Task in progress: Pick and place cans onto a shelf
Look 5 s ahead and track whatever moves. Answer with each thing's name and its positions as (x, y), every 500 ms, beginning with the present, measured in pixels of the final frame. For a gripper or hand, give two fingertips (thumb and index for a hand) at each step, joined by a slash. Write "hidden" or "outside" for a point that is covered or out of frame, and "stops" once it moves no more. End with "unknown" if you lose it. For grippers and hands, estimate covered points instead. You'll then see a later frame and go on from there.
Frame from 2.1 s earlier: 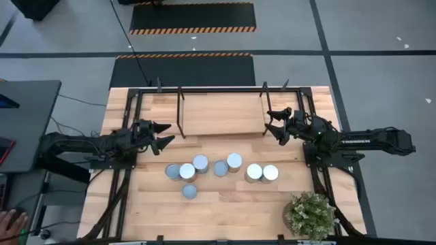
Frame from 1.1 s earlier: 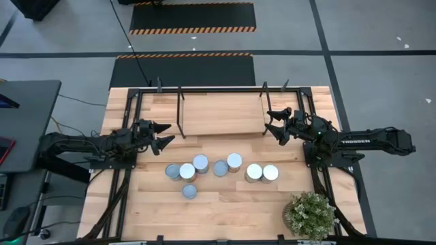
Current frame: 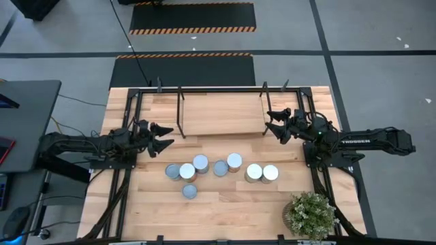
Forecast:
robot's left gripper: (174, 129)/(174, 139) (171, 123)/(174, 133) (172, 125)/(174, 136) (173, 127)/(174, 140) (167, 116)/(170, 130) (161, 110)/(166, 126) stops
robot's right gripper: (265, 122)/(267, 111) (265, 131)/(264, 120) (261, 135)/(258, 120) (248, 143)/(250, 127) (259, 159)/(260, 142) (272, 168)/(274, 152) (285, 175)/(285, 158) (279, 184)/(279, 166) (271, 183)/(272, 166) (268, 182)/(267, 165) (269, 170)/(268, 155)

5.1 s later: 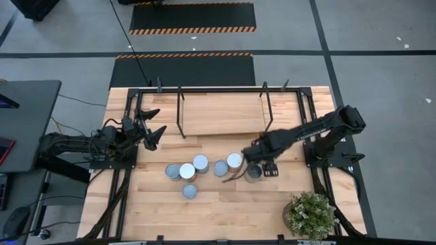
tall can with pale label: hidden (247, 121) (248, 112) (249, 104) (250, 103) stops
robot's right gripper: (266, 164)/(265, 149) (251, 134)/(250, 120) (247, 116)/(246, 103) (250, 108)/(250, 96) (251, 107)/(251, 94) (247, 105)/(247, 91) (234, 123)/(231, 107) (235, 150)/(233, 133) (250, 171)/(250, 153) (267, 181)/(268, 163) (257, 182)/(259, 165)

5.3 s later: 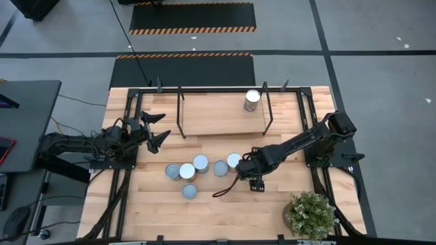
tall can with yellow-green label: (253, 174) (253, 169) (252, 161) (250, 139) (249, 122) (253, 121) stops
robot's right gripper: (253, 181)/(254, 164) (251, 178)/(252, 164) (253, 166)/(254, 152) (250, 144)/(250, 130) (251, 127)/(250, 114) (255, 127)/(255, 114) (255, 127)/(255, 111) (253, 128)/(253, 111) (245, 123)/(245, 105) (229, 138)/(232, 121) (222, 149)/(230, 133)

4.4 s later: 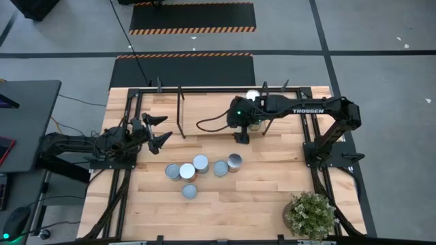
tall can with orange label: (234, 163) (234, 163) (237, 164) (243, 167) (245, 168) (245, 168) hidden hidden (236, 112) (234, 109) (232, 104)
robot's right gripper: (231, 135)/(232, 117) (223, 149)/(229, 133) (224, 155)/(232, 140) (232, 162)/(239, 147) (237, 176)/(243, 160) (241, 177)/(248, 160) (244, 173)/(248, 160) (238, 151)/(239, 136) (237, 123)/(237, 110) (237, 113)/(237, 100) (232, 110)/(230, 98)

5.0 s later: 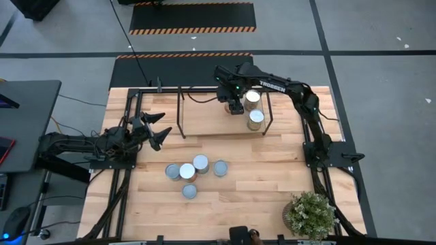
hand on the right: (223, 242)/(253, 233) (228, 229)/(256, 225) (228, 229)/(258, 223) (226, 233)/(258, 223) outside outside outside outside outside outside outside
robot's left gripper: (165, 114)/(172, 127) (165, 114)/(172, 127) (165, 114)/(172, 127) (166, 114)/(172, 127) (166, 114)/(172, 128) (166, 114)/(172, 128) (167, 116)/(173, 131) (174, 129)/(174, 144) (175, 134)/(174, 149) stops
robot's right gripper: (232, 110)/(230, 98) (233, 106)/(232, 94) (235, 107)/(234, 93) (236, 106)/(234, 91) (231, 105)/(229, 89) (214, 125)/(211, 109) (206, 147)/(205, 130) (206, 165)/(205, 148) (213, 170)/(215, 153) (211, 172)/(215, 155) (214, 175)/(219, 158)

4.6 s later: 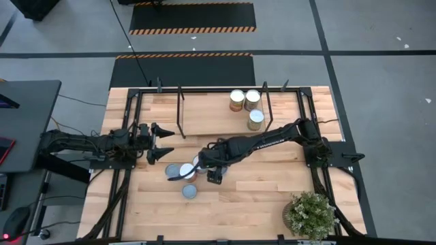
short silver can: (221, 168) hidden hidden hidden hidden hidden hidden hidden (237, 118) hidden hidden
robot's right gripper: (211, 172)/(216, 155) (214, 175)/(219, 158) (218, 177)/(221, 163) (223, 156)/(224, 143) (229, 133)/(228, 120) (235, 127)/(235, 115) (235, 124)/(236, 109) (234, 122)/(235, 107) (229, 122)/(232, 107) (219, 126)/(219, 110) (213, 137)/(212, 121)

